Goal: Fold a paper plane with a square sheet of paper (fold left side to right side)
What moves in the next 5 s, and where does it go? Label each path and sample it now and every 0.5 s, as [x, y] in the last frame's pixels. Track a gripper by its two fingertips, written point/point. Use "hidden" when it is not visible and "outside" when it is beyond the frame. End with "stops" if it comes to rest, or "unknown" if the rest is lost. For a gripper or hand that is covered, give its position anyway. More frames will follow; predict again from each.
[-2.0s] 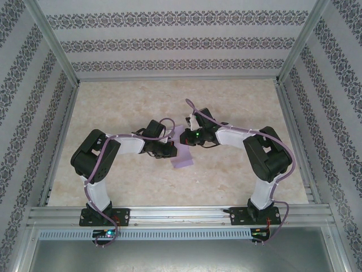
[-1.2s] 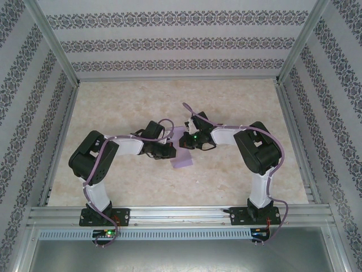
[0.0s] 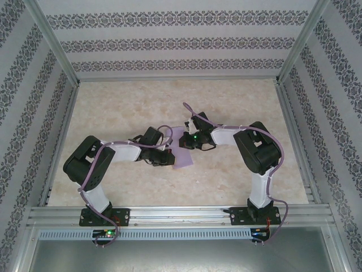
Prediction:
robot's left gripper: [175, 164]/[175, 163] [173, 168]/[174, 168] [172, 162]/[172, 162] [174, 156]/[174, 156] [174, 156]/[174, 156] [174, 156]/[174, 156] [178, 153]/[178, 153] [178, 148]/[179, 148] [176, 145]/[176, 145] [172, 135]/[172, 135] [171, 131]/[171, 131]
robot's right gripper: [180, 146]/[180, 146] [180, 146]/[180, 146] [181, 146]/[181, 146] [181, 146]/[181, 146] [184, 143]/[184, 143] [181, 158]/[181, 158] stops

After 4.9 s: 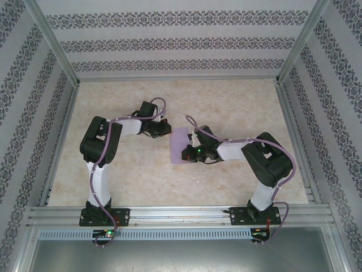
robot's left gripper: [171, 132]/[171, 132] [172, 128]/[172, 128] [164, 122]/[164, 122] [172, 139]/[172, 139] [175, 145]/[175, 145] [174, 146]/[174, 146] [174, 146]/[174, 146] [174, 146]/[174, 146] [174, 146]/[174, 146] [174, 146]/[174, 146] [172, 143]/[174, 143]
robot's right gripper: [183, 158]/[183, 158] [183, 157]/[183, 157] [183, 157]/[183, 157] [184, 157]/[184, 157] [184, 157]/[184, 157] [187, 149]/[190, 150] [190, 159]/[195, 161] [189, 157]/[192, 159] [188, 153]/[191, 155] [187, 142]/[190, 144] [190, 143]/[190, 143]

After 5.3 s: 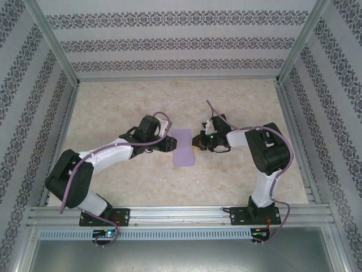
robot's left gripper: [171, 143]/[176, 144] [185, 161]/[193, 171] [187, 157]/[195, 168] [192, 160]/[192, 160] [190, 159]/[190, 159] [190, 157]/[190, 157] [187, 156]/[187, 156] [186, 155]/[186, 155] [182, 156]/[182, 156] [180, 155]/[180, 155] [180, 153]/[180, 153]
robot's right gripper: [191, 145]/[191, 145] [192, 144]/[192, 144] [193, 145]/[193, 145] [193, 145]/[193, 145] [198, 134]/[201, 136] [204, 155]/[204, 155] [194, 165]/[194, 165] stops

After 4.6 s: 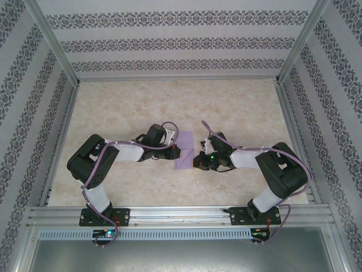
robot's right gripper: [193, 166]/[193, 166] [193, 166]/[193, 166] [193, 166]/[193, 166] [192, 166]/[192, 166] [192, 166]/[192, 166] [192, 166]/[192, 166] [192, 166]/[192, 166] [192, 166]/[192, 166] [191, 155]/[191, 155] [185, 149]/[185, 149] [184, 153]/[184, 153]

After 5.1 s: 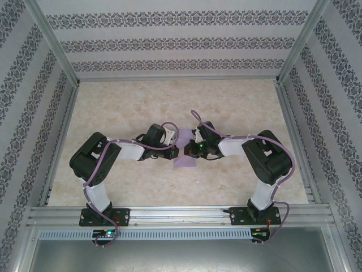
robot's left gripper: [178, 153]/[178, 153] [175, 149]/[178, 150] [176, 150]/[177, 150] [178, 162]/[179, 162] [177, 164]/[178, 164] stops

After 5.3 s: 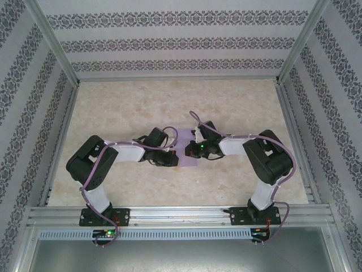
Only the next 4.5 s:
robot's left gripper: [178, 165]/[178, 165] [178, 165]/[178, 165] [178, 164]/[178, 164] [178, 164]/[178, 164] [180, 161]/[180, 161] [184, 158]/[184, 158] [184, 159]/[184, 159] [179, 165]/[179, 165] [176, 164]/[177, 164] [172, 152]/[177, 153]
robot's right gripper: [186, 154]/[186, 154] [191, 150]/[191, 150] [198, 145]/[198, 145] [189, 149]/[189, 149] [189, 152]/[189, 152] [188, 152]/[188, 152] [189, 152]/[189, 152] [189, 151]/[189, 151] [189, 151]/[189, 151] [192, 139]/[201, 141]

